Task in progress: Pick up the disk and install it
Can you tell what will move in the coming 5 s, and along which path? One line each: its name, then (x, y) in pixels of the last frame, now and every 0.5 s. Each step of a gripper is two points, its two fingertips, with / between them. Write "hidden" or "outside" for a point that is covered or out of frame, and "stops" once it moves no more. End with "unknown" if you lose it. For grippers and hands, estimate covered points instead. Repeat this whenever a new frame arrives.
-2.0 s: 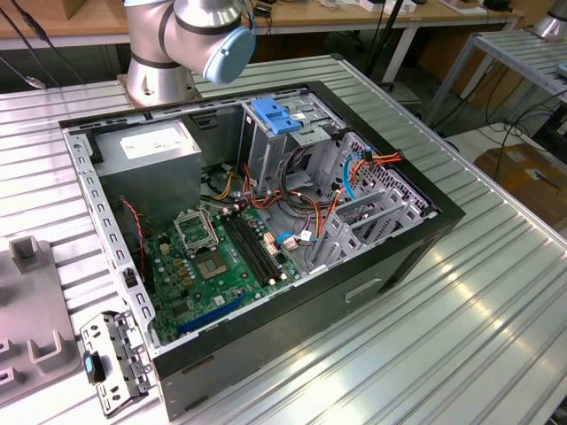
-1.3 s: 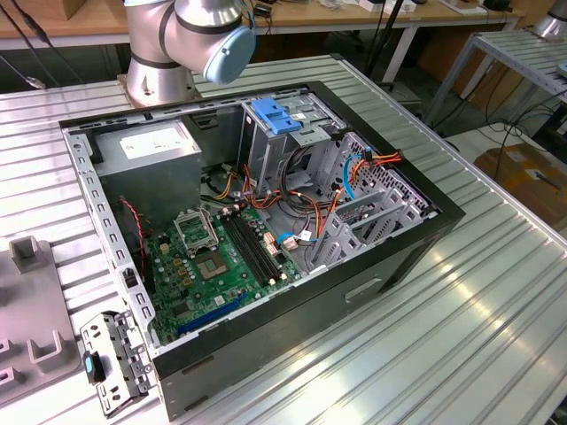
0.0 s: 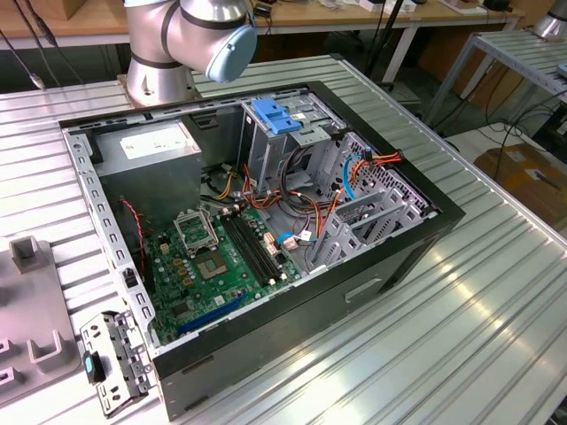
hard disk in blue caddy: hidden hidden hidden hidden hidden (2, 90) (4, 82) (6, 74) (10, 67) (22, 65) (34, 64)

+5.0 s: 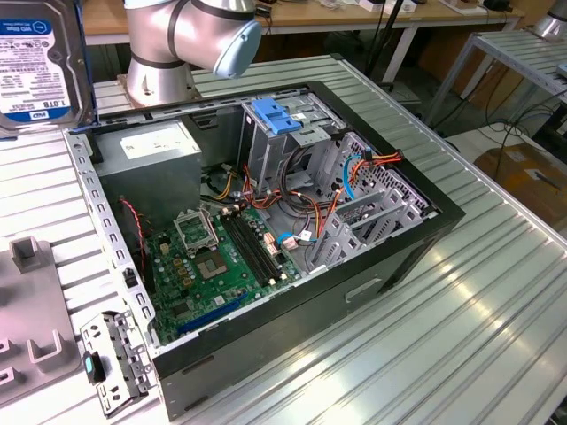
hard disk in blue caddy: (34, 64) (48, 62) (63, 61) (77, 59) (88, 57) (97, 56) (107, 54) (115, 53) (118, 53) (122, 55) (129, 54)
gripper: outside outside (1, 26)/(6, 42) (20, 24)/(25, 40) (39, 23)/(46, 38) (59, 22)/(66, 37) (69, 21)/(77, 36) (72, 22)/(80, 36) (75, 23)/(82, 38) (78, 24)/(86, 39) (86, 24)/(94, 39)

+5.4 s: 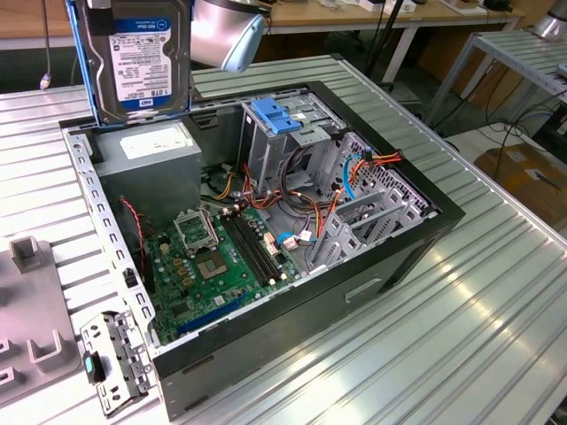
hard disk in blue caddy: (136, 54) (146, 53) (160, 51) (165, 55) (169, 58) (176, 61) (185, 62) (200, 61) (214, 59) (218, 59) (220, 59)
gripper: (95, 23)/(103, 38) (108, 23)/(117, 37) (124, 21)/(133, 35) (127, 22)/(136, 36) (133, 29)/(142, 43) (139, 32)/(148, 46) (151, 32)/(162, 46) (169, 31)/(179, 44) (180, 30)/(191, 44) (186, 30)/(197, 43) (187, 30)/(198, 43)

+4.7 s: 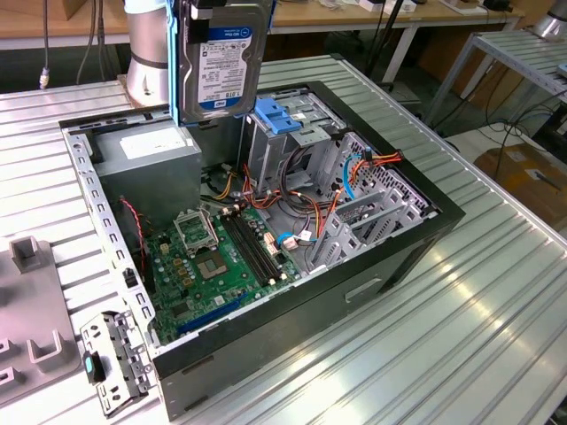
hard disk in blue caddy: (220, 59) (220, 59) (220, 59) (220, 59) (222, 62) (229, 70) (239, 82) (249, 94) (260, 104) (269, 103) (275, 103)
gripper: (187, 30)/(198, 43) (187, 30)/(198, 43) (187, 30)/(198, 43) (187, 30)/(198, 43) (188, 31)/(199, 44) (196, 41)/(208, 55) (207, 54)/(220, 69) (217, 65)/(230, 82) (227, 77)/(241, 94) (237, 76)/(252, 93) (244, 75)/(259, 92)

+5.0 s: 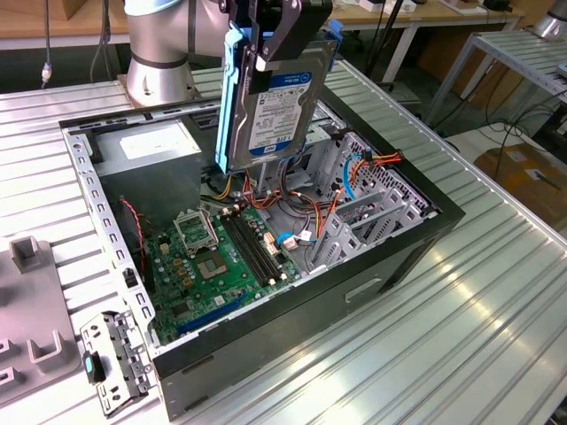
hard disk in blue caddy: (275, 103) (275, 103) (278, 105) (283, 110) (288, 115) (294, 121) (304, 123) (322, 122) (333, 120) (340, 121) (343, 124)
gripper: (244, 75)/(259, 92) (245, 75)/(259, 92) (245, 75)/(259, 92) (246, 76)/(261, 93) (250, 80)/(265, 98) (259, 91)/(275, 109) (273, 98)/(289, 116) (293, 95)/(309, 113) (307, 93)/(323, 110) (313, 93)/(330, 110) (317, 97)/(334, 114)

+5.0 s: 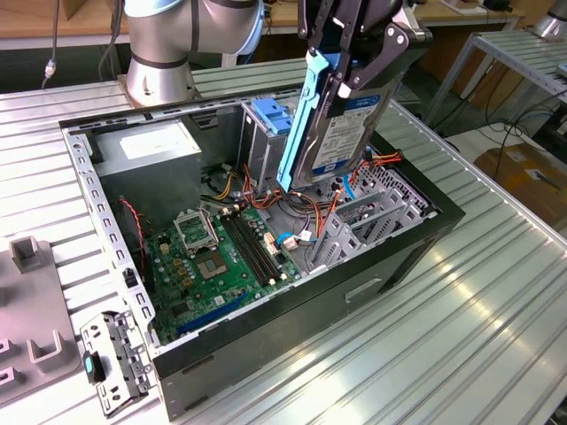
hard disk in blue caddy: (343, 124) (349, 129) (355, 133) (362, 137) (376, 137) (380, 137) (382, 137) (382, 138) (385, 143) (390, 148) (393, 154)
gripper: (317, 97)/(334, 114) (319, 99)/(336, 116) (324, 105)/(342, 123) (337, 111)/(354, 129) (352, 111)/(369, 128) (359, 111)/(377, 128) (359, 111)/(377, 128) (359, 112)/(377, 129) (363, 117)/(380, 133) (370, 122)/(386, 138) (376, 129)/(393, 146)

